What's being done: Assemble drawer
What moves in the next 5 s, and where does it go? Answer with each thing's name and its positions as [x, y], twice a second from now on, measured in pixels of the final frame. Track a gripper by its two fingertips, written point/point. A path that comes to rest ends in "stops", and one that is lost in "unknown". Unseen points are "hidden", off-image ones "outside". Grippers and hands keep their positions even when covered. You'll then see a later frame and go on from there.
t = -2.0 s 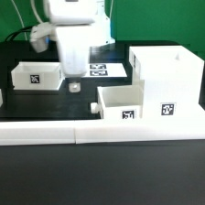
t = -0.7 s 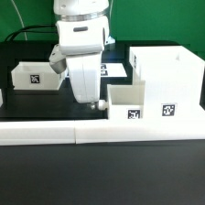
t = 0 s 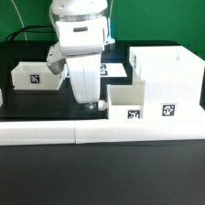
white drawer with knob: [127, 103] [127, 103] [136, 103] [143, 103] [146, 103] [149, 103] [151, 103] stops
gripper: [90, 108]/[89, 92] [91, 110]/[88, 93] [104, 109]/[99, 91] [119, 110]/[112, 92] [99, 108]/[96, 90] [110, 108]/[107, 90] [117, 106]/[113, 87] [96, 103]/[96, 87] [85, 94]/[87, 80] [66, 78]/[76, 69] [51, 76]/[72, 68]

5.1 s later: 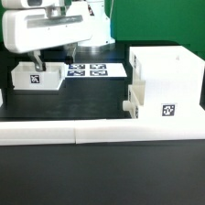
white drawer with knob: [38, 76] [38, 76] [38, 76] [38, 76] [38, 76] [38, 76] [39, 76] [42, 76] [43, 77] [55, 67] [61, 63]
gripper: [43, 71]/[66, 65] [38, 65]/[67, 62] [42, 65]/[72, 64] [45, 71]/[72, 69] [46, 71]/[73, 69] [50, 78]/[76, 77] [50, 79]/[76, 77] [62, 78]/[64, 78] [62, 78]/[64, 78] [75, 69]/[76, 69] [83, 60]/[85, 59]

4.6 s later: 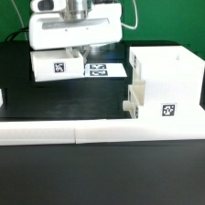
white drawer with knob: [58, 65] [62, 62] [67, 63] [75, 66] [83, 70] [92, 74] [97, 82] [96, 82] [98, 83] [101, 82] [103, 81]
gripper: [77, 65]/[79, 65] [82, 60]/[84, 60] [81, 60]/[83, 60] [80, 62]/[81, 61] [78, 67]/[78, 66] [79, 70]/[79, 69] [90, 76]/[90, 75] [89, 77]/[89, 77] [91, 78]/[91, 78] [93, 79]/[93, 78] [97, 78]/[97, 77]

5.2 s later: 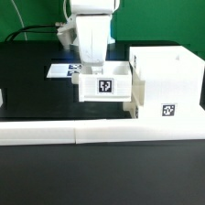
white drawer with knob: [104, 81] [107, 81] [109, 83] [110, 84] [117, 84] [119, 84] [120, 83] [127, 83] [130, 83] [132, 84] [133, 84]
gripper: [97, 78]/[97, 77] [99, 78]/[99, 77] [98, 79]/[98, 78] [100, 79]/[100, 79] [108, 79]/[108, 79] [107, 79]/[107, 79] [108, 80]/[108, 79] [110, 80]/[109, 79] [118, 79]/[118, 79] [119, 79]/[116, 73] [113, 57]/[109, 50]

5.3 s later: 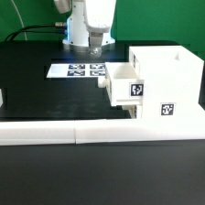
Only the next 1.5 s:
white drawer with knob: [133, 84] [133, 84] [142, 84] [151, 83]
gripper: [95, 55]/[93, 47] [81, 63]/[78, 54] [82, 78]/[80, 67] [107, 83]/[105, 70]

